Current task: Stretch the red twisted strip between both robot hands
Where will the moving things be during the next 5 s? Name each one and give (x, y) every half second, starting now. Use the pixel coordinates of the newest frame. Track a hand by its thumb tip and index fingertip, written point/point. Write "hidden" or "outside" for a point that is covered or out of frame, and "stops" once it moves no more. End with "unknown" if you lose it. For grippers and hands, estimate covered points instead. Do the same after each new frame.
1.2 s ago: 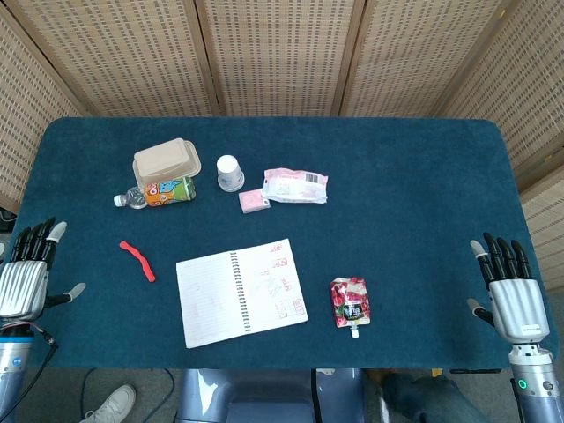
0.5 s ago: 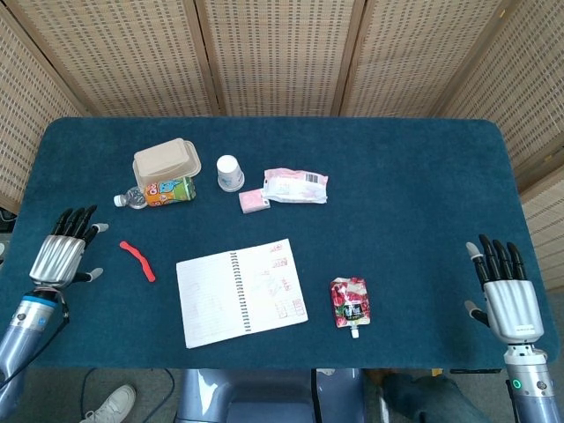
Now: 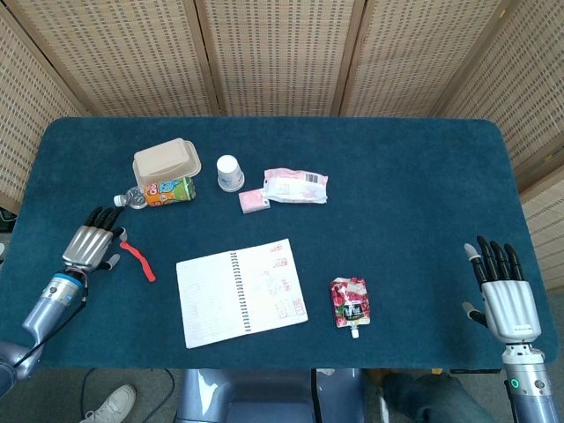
red twisted strip: (140, 259) (140, 259) (141, 259) (151, 255) (194, 247) (257, 243) (299, 242) (297, 240) stops
left robot hand: (118, 256)/(124, 238) (130, 253)/(133, 243) (131, 252)/(132, 246) (140, 248)/(141, 242) (184, 242)/(185, 235) (246, 239)/(248, 232) (289, 241)/(290, 234) stops
right robot hand: (464, 304)/(466, 245) (464, 304)/(466, 245) (463, 304)/(465, 245) (457, 302)/(456, 244) (433, 284)/(421, 229) (406, 258)/(382, 213) (393, 253)/(364, 216) (366, 259)/(341, 233) (335, 253)/(320, 232) (320, 251)/(308, 237) (312, 250)/(300, 236)

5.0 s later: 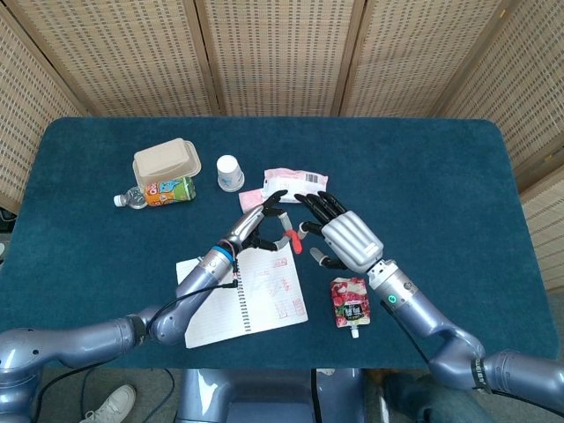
red twisted strip: (294, 240) (297, 243) (298, 242) (298, 241) (299, 241) (300, 242) (299, 243) (297, 242) (295, 241) (295, 236) (340, 243)
left robot hand: (288, 237)/(289, 231) (291, 241)/(291, 234) (291, 239)/(291, 233) (291, 239)/(292, 233) (292, 240)/(293, 234) (292, 239)/(292, 234) (292, 241)/(292, 235) (291, 241)/(291, 235) (287, 238)/(288, 232) (270, 226)/(271, 220) (232, 203)/(230, 198)
right robot hand: (312, 250)/(300, 236) (311, 247)/(300, 233) (308, 248)/(298, 233) (305, 250)/(296, 232) (302, 251)/(294, 231) (302, 250)/(295, 233) (305, 247)/(297, 237) (303, 246)/(296, 239) (305, 245)/(297, 238) (319, 245)/(311, 239) (355, 245)/(347, 240)

